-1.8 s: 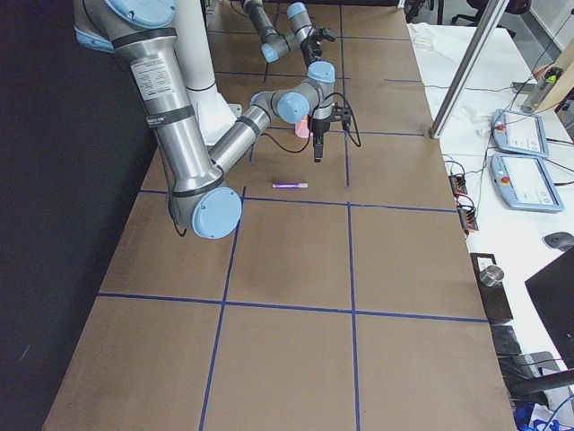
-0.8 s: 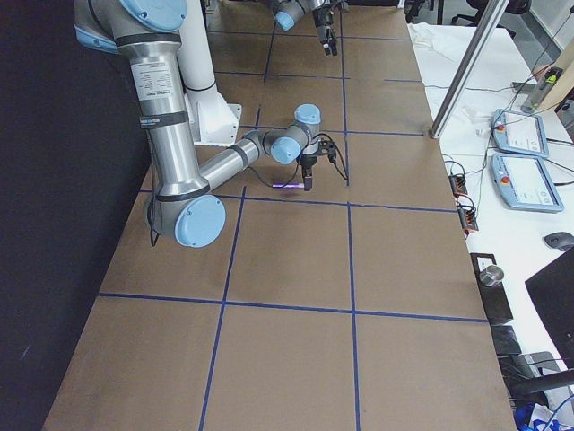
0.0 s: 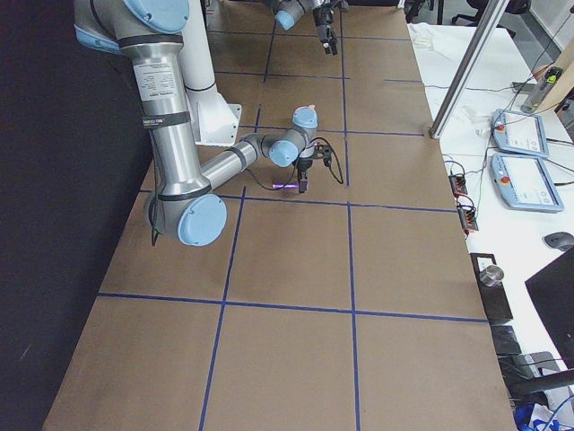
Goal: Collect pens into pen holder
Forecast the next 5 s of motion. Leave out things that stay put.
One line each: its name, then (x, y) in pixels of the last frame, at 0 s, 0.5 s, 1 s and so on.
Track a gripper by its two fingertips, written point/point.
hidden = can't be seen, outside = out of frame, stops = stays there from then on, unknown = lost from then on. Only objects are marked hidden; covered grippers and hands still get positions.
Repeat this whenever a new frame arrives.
purple marker pen: (290, 186) (290, 186) (290, 186) (290, 185) (292, 180) (305, 152) (326, 112) (325, 90) (319, 93) (314, 99) (311, 105)
robot's left gripper: (334, 57)/(327, 57) (334, 57)/(328, 57) (334, 57)/(327, 57) (334, 57)/(328, 57) (333, 58)/(327, 57) (333, 57)/(327, 57) (338, 50)/(332, 52) (341, 41)/(335, 45) stops
robot's right gripper: (300, 176)/(301, 192) (299, 179)/(300, 194) (298, 183)/(299, 192) (298, 183)/(299, 189) (299, 180)/(300, 183) (310, 155)/(311, 158) (332, 110)/(333, 114) (333, 85)/(334, 88) (323, 85)/(325, 88) (318, 91)/(320, 94) (317, 95)/(319, 98)

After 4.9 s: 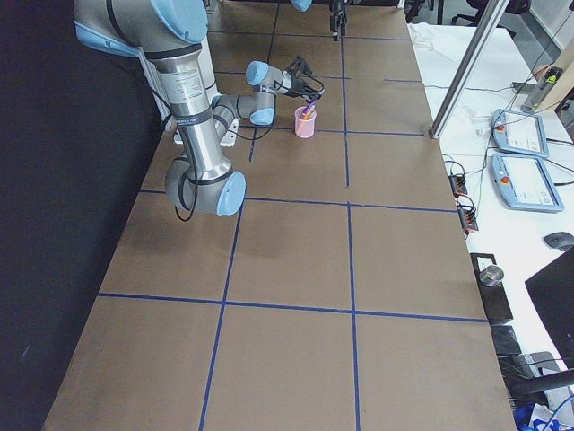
purple marker pen: (311, 103) (309, 111) (306, 119) stops
robot's left gripper: (341, 38)/(335, 43) (341, 39)/(335, 44) (341, 39)/(335, 44) (341, 39)/(335, 44) (345, 29)/(339, 34) (349, 9)/(344, 16) outside outside outside stops
robot's right gripper: (318, 94)/(320, 97) (315, 99)/(316, 101) (312, 97)/(316, 102) (307, 87)/(317, 101) (314, 85)/(325, 99) (334, 118)/(340, 134) (344, 170)/(349, 191) (336, 224)/(341, 252) (331, 241)/(333, 271) (321, 266)/(319, 298) (314, 281)/(310, 315)

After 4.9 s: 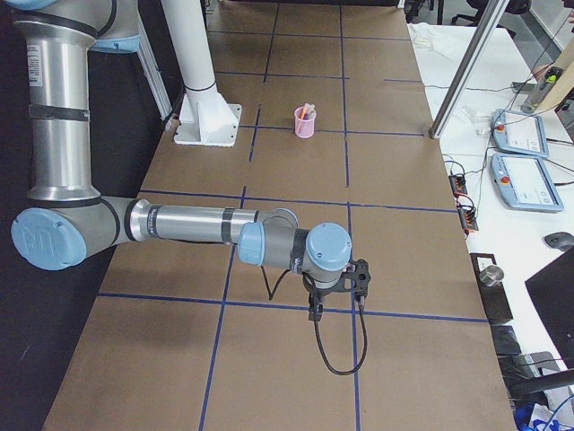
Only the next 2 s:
robot's right gripper: (316, 278)/(313, 311) (309, 286)/(304, 320) stops

